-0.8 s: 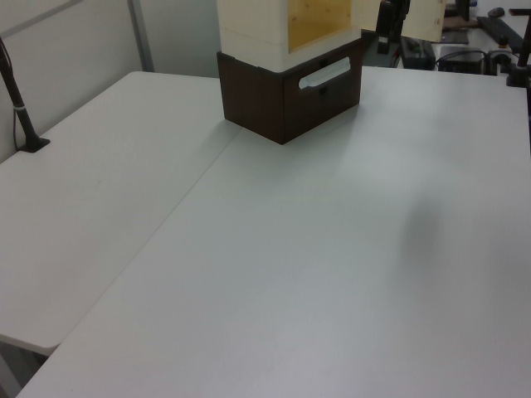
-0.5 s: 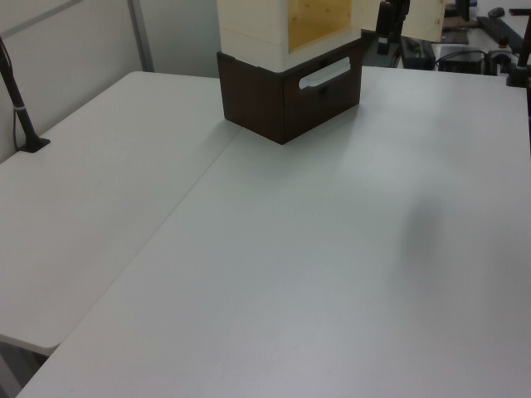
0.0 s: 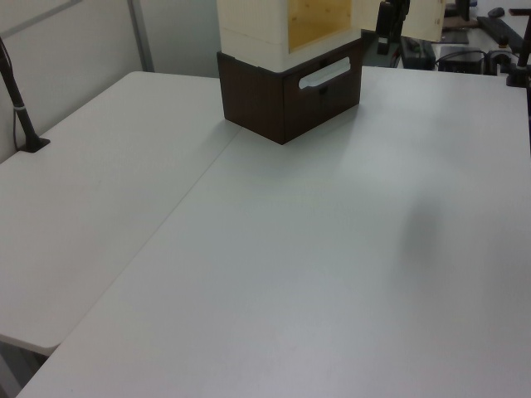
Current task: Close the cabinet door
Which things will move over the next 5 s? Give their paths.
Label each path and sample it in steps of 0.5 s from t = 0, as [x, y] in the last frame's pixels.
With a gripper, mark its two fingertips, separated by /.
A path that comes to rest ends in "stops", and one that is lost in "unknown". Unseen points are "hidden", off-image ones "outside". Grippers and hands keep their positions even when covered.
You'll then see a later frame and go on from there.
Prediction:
cream cabinet door with orange handle: [401, 10] [401, 10] [401, 10] [401, 10] [401, 10] [401, 10] [400, 10] [390, 13] [356, 18] [328, 16] [320, 15]
gripper: [394, 40]/[382, 55] [395, 38]/[389, 53] [419, 21]/[416, 35] outside outside outside outside [408, 11]/[408, 11] [366, 9]/[365, 9] [339, 6]/[339, 6] [335, 3]/[335, 3]

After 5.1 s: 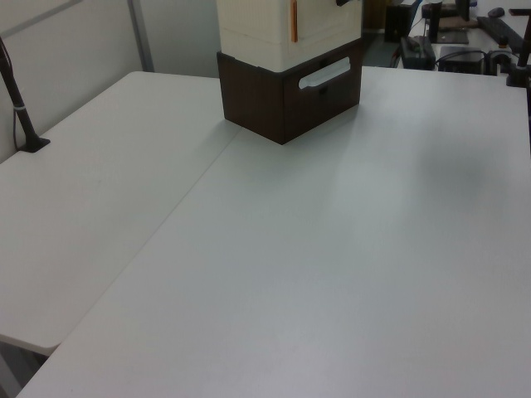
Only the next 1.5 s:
gripper: [335, 3]/[335, 3] [349, 27]/[349, 27] [402, 35]/[402, 35] [407, 30]/[400, 34]

